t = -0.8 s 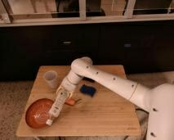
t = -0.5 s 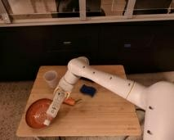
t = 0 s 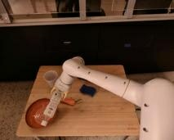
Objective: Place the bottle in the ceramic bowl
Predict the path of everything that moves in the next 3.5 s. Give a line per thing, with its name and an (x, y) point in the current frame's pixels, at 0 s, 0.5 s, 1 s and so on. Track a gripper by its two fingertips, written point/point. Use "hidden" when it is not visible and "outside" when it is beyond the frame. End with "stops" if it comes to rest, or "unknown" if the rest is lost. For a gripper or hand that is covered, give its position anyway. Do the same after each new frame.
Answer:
clear plastic bottle: (52, 107) (49, 108) (46, 108) (44, 109) (43, 110) (42, 111) (41, 111) (40, 112)
robot's right gripper: (58, 99)/(54, 97) (56, 99)/(51, 97) (53, 100)/(49, 98) (51, 100)/(46, 98) (49, 101)/(45, 99) (48, 101)/(43, 100) (53, 104)/(37, 99) (53, 105)/(36, 99)

